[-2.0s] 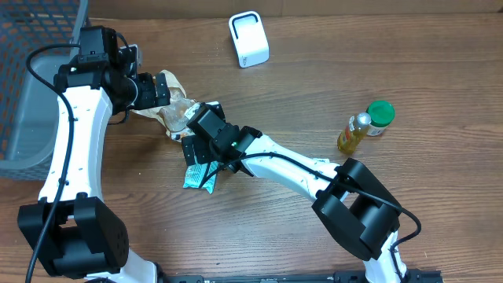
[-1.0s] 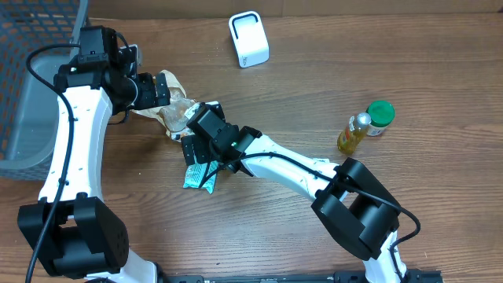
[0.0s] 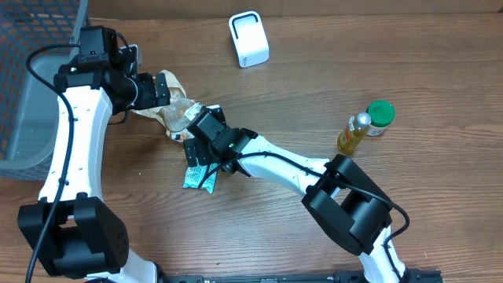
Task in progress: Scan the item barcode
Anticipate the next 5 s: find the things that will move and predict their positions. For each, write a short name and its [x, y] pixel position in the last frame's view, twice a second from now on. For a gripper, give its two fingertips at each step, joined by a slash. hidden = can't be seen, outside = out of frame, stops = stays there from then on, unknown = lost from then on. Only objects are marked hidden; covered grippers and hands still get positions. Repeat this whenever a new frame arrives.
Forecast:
teal plastic packet: [202, 167] [202, 167] [202, 167] [202, 167] [205, 165] [217, 159] [225, 156] stops
robot's left gripper: [132, 104]/[169, 95] [132, 104]/[169, 95] [132, 104]/[169, 95] [132, 104]/[169, 95] [132, 104]/[169, 95] [132, 104]/[169, 95] [132, 104]/[169, 95] [132, 104]/[169, 95] [132, 104]/[169, 95] [138, 111]/[174, 102] [152, 125]/[172, 118]
robot's right gripper: [192, 151]/[225, 144] [201, 149]/[217, 146] [209, 148]/[209, 148] [205, 150]/[205, 150] [207, 160]/[207, 160] [228, 153]/[228, 153] [225, 144]/[228, 144] [246, 120]/[281, 119] [250, 116]/[285, 116] stops

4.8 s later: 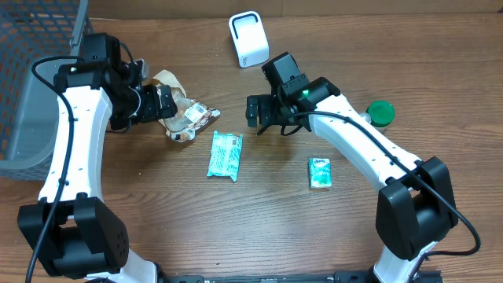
robot's left gripper: [141, 121]/[177, 111] [170, 131]/[173, 130] [171, 134]/[179, 131] [181, 144]/[191, 142] [188, 160]/[199, 158] [192, 164]/[203, 162] [201, 166]/[213, 165] [207, 166]/[220, 165] stops

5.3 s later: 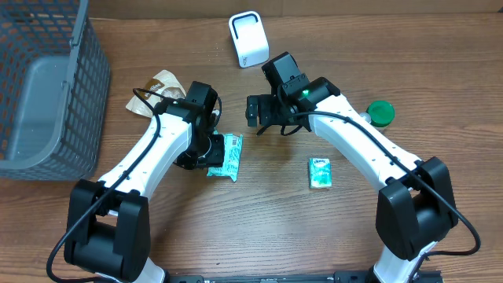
robot's left gripper: [204, 166]/[219, 164] [204, 166]/[219, 164] [203, 166]/[219, 164] [198, 161]/[219, 160] [199, 167]/[221, 165] [206, 168]/[220, 167] [199, 168]/[224, 165] [203, 165]/[228, 163] [208, 168]/[229, 166] [217, 168]/[223, 167] [215, 166]/[216, 166]

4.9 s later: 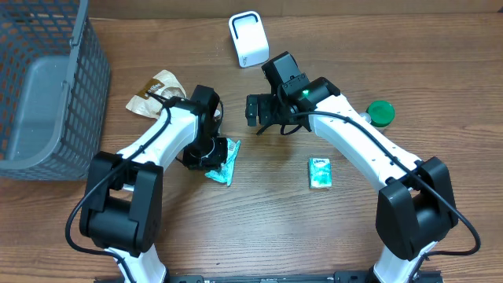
teal plastic packet: [223, 160] [226, 136] [230, 122] [234, 122] [238, 122] [243, 124] [245, 124] [248, 123] [253, 118] [254, 107] [256, 104]
robot's left gripper: [216, 169]/[217, 169] [217, 147]/[218, 147] [220, 127]/[221, 127] [223, 91]/[224, 91] [229, 131]/[229, 131] [234, 133]/[234, 133] [234, 132]/[235, 132] [236, 130]/[237, 130] [241, 128]/[241, 128] [245, 116]/[246, 116] [250, 114]/[250, 114]
robot's right gripper: [249, 115]/[285, 115] [248, 114]/[283, 115] [332, 45]/[370, 58] [383, 53]/[420, 73] [383, 53]/[420, 73] [384, 47]/[420, 67] [372, 35]/[404, 56] [310, 61]/[338, 78] [271, 77]/[300, 87] [257, 78]/[284, 89] [257, 85]/[270, 89]

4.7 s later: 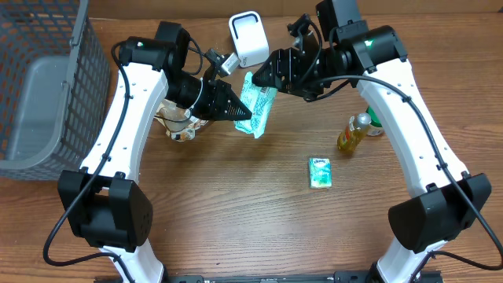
teal plastic packet: [255, 105] [257, 103] [258, 102] [263, 94] [262, 90] [259, 89] [258, 92] [256, 102] [244, 107] stops
robot's left gripper: [248, 115]/[249, 115] [250, 114]/[251, 114] [246, 111]/[258, 110] [250, 101]/[257, 103] [255, 93]/[255, 94] [262, 100]/[262, 101] [261, 104]/[261, 104] [256, 115]/[257, 115] [243, 118]/[244, 118] stops
robot's right gripper: [256, 83]/[276, 90] [259, 85]/[267, 88] [263, 85]/[263, 86] [272, 73]/[272, 73] [266, 72]/[266, 72] [264, 68]/[264, 68] [261, 66]/[265, 68] [263, 61]/[285, 67] [306, 53]/[338, 64] [381, 74]/[418, 92] [398, 80]/[435, 100]

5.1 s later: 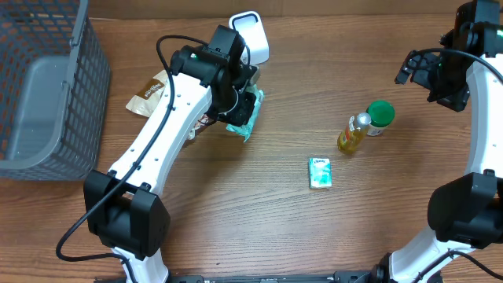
teal plastic packet: [245, 111] [238, 115] [242, 120] [245, 121] [247, 122] [248, 122] [246, 124] [234, 58] [230, 14] [235, 16] [238, 18]
robot's left gripper: [240, 119]/[243, 120] [236, 123]/[238, 123] [240, 127]/[241, 128] [242, 127]/[243, 128] [242, 127]/[243, 128] [244, 128]/[245, 128] [242, 130]/[244, 131] [228, 76]/[229, 76] [207, 12]/[209, 12] [221, 22]/[222, 23] [231, 20]/[231, 21]

